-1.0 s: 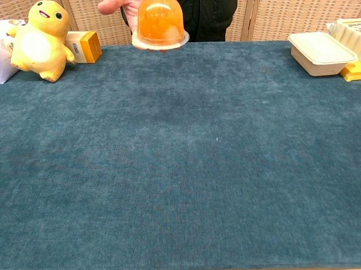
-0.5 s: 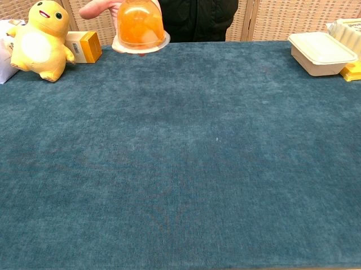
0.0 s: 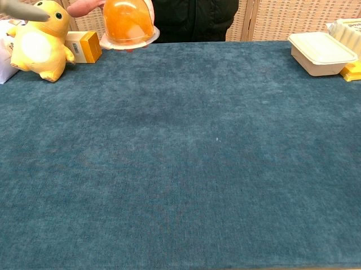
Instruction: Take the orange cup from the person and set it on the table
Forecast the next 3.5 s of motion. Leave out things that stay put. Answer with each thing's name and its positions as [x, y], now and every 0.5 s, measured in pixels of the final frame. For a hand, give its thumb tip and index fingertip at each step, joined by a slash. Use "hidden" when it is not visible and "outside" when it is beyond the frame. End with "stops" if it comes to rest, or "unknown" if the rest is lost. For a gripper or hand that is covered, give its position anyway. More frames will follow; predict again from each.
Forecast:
orange jelly cup: [129, 24] [122, 14] [126, 18] [127, 11] hidden [22, 58] [43, 123] [47, 130]
human hand: [69, 11]/[108, 48] [61, 4]/[108, 41] [62, 4]/[110, 43] [69, 2]/[121, 33] [77, 0]/[129, 28] [74, 2]/[125, 29] stops
five-fingered robot hand: [49, 17]/[59, 0] [113, 24]/[122, 0] [134, 25]/[139, 0] [137, 16]/[140, 0] outside [23, 65]/[31, 40] [33, 122]/[37, 78] [13, 119]/[17, 45]

